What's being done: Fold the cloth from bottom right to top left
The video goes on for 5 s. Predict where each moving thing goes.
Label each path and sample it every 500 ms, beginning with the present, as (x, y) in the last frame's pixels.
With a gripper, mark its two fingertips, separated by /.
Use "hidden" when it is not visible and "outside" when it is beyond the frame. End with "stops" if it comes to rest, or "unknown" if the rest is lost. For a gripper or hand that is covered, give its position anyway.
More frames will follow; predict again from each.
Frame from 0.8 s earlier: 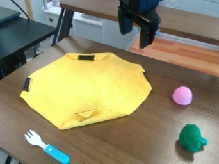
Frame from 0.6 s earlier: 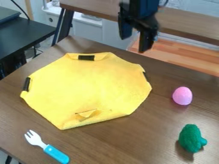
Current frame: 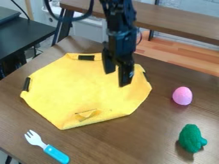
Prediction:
yellow cloth with black tabs: (86, 88) (86, 88) (86, 89) (86, 90) (86, 91) (86, 91) (86, 91) (86, 93) (88, 94) (89, 95) (90, 88)
black robot gripper: (110, 72)/(125, 85) (99, 95)/(110, 111) (92, 115)/(99, 129) (90, 129)/(93, 133) (91, 132)/(94, 136) (89, 129)/(92, 136) (87, 121)/(92, 142) (89, 131)/(91, 134) (89, 111)/(91, 115) (89, 92)/(90, 96) (88, 70)/(90, 73)

